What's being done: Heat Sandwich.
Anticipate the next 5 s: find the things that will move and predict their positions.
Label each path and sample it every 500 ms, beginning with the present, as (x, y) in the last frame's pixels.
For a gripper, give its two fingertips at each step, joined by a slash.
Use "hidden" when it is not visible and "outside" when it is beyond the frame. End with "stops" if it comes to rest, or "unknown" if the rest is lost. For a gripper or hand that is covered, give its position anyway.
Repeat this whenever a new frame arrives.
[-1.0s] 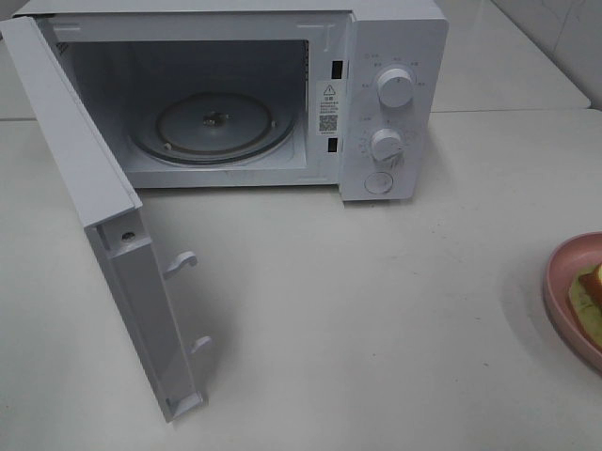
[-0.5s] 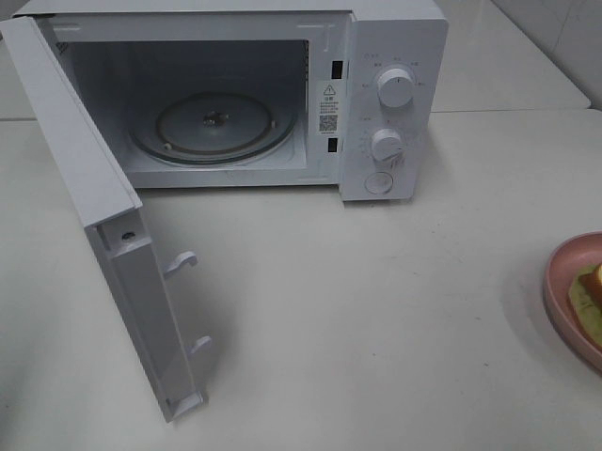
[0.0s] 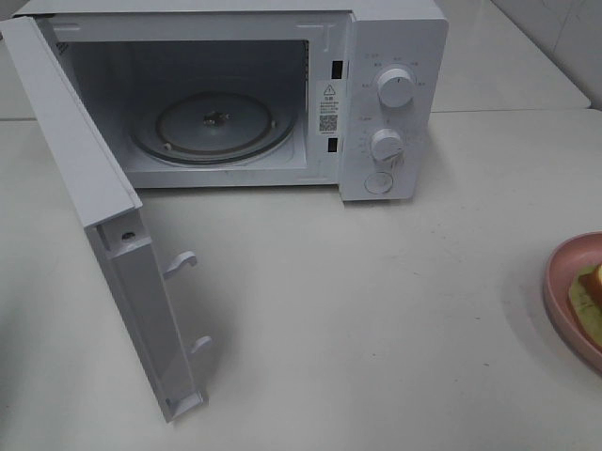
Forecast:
white microwave door: (98, 204) (98, 204) (106, 199) (144, 177) (177, 154) (187, 129) (191, 117) (191, 113) stops
black robot gripper: outside outside outside outside (153, 145)/(167, 203) (208, 122)/(237, 169) (255, 103)/(292, 144) (278, 92)/(314, 129) (282, 108)/(312, 140) (284, 139)/(304, 165) (279, 174)/(292, 197)

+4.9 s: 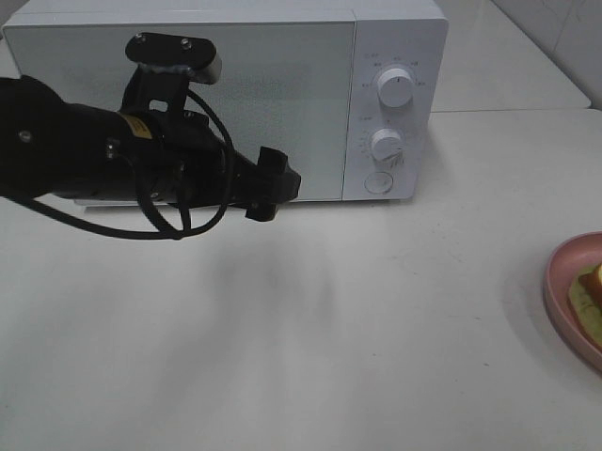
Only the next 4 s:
black robot gripper: (285, 163)/(297, 185) (248, 212)/(263, 243) outside outside outside outside outside outside outside

